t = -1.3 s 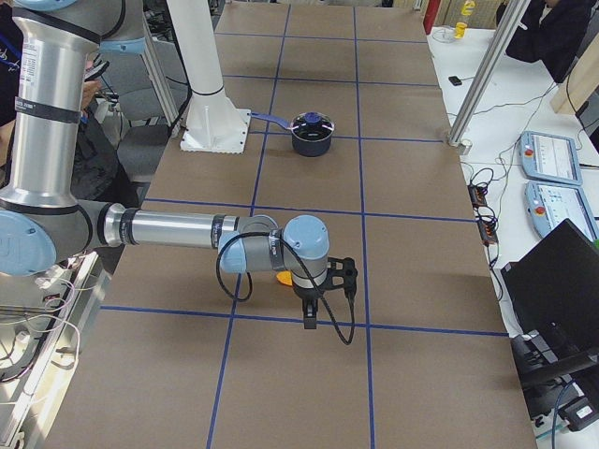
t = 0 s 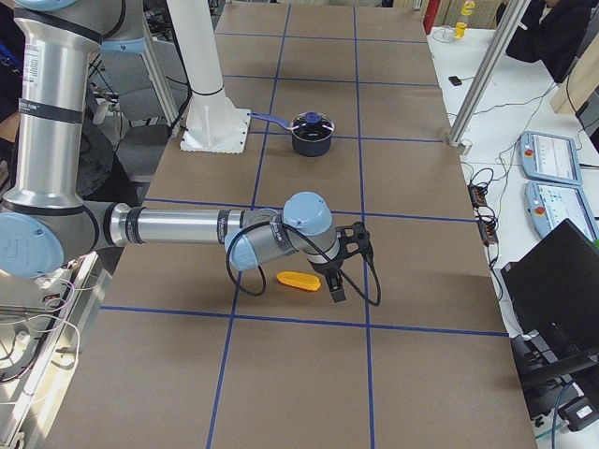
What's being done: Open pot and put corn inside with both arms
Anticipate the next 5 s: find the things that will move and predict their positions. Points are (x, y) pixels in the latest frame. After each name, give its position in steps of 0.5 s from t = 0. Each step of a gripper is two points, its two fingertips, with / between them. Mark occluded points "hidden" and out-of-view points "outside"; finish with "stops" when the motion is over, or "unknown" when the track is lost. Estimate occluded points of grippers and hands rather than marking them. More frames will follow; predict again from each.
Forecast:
glass lid with blue knob: (312, 125) (312, 125) (312, 125) (312, 125) (312, 125) (312, 125) (312, 125) (312, 125) (313, 122) (322, 106) (330, 89)
robot's left gripper: outside outside/(338, 3) (351, 26)/(343, 32) (346, 58)/(338, 66) (335, 87)/(326, 97) (326, 104)/(316, 116) (319, 110)/(309, 122) (316, 114)/(307, 126) (313, 117)/(306, 126) (313, 113)/(306, 121) (326, 89)/(318, 96)
robot's right gripper: (332, 264)/(340, 295) (336, 254)/(344, 286) (339, 250)/(346, 282) stops

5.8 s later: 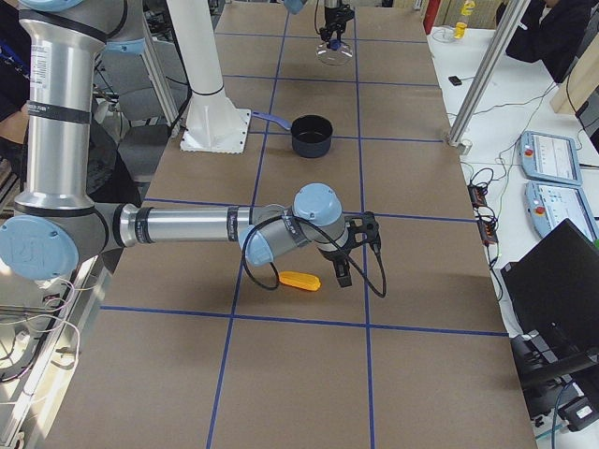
glass lid with blue knob: (334, 52) (328, 54) (322, 55) stops
robot's left gripper: (337, 44)/(328, 49) (324, 42)/(315, 46) (322, 46)/(313, 49) (325, 43)/(312, 47) (337, 14)/(329, 21) outside outside stops
robot's right gripper: (341, 248)/(347, 279) (341, 249)/(347, 279) (342, 247)/(349, 278) (343, 247)/(349, 278) (344, 245)/(351, 276) (345, 243)/(350, 273) (335, 243)/(336, 272) (325, 254)/(320, 279) (318, 267)/(313, 291) (312, 270)/(308, 291) (312, 274)/(310, 284)

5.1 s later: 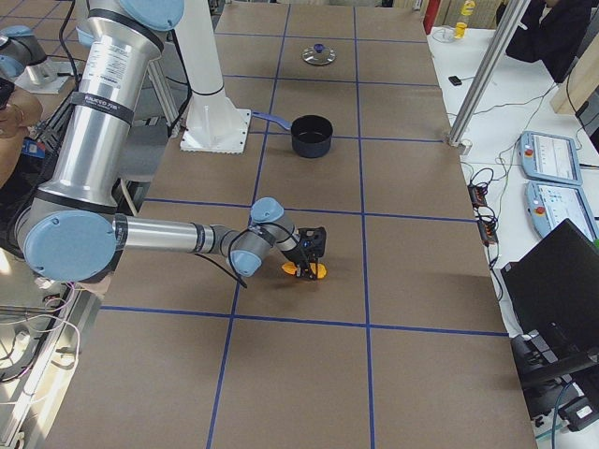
yellow corn cob: (304, 269) (312, 215) (319, 160) (323, 124) (315, 133) (311, 138) stops
robot's right gripper: (315, 267)/(314, 277) (342, 211)/(342, 221) (344, 143)/(344, 152) (328, 115)/(327, 125) (322, 116)/(321, 131) (333, 111)/(331, 131) (365, 138)/(365, 157) (374, 195)/(382, 218) (346, 258)/(352, 289) (322, 284)/(323, 317) (316, 288)/(316, 321)

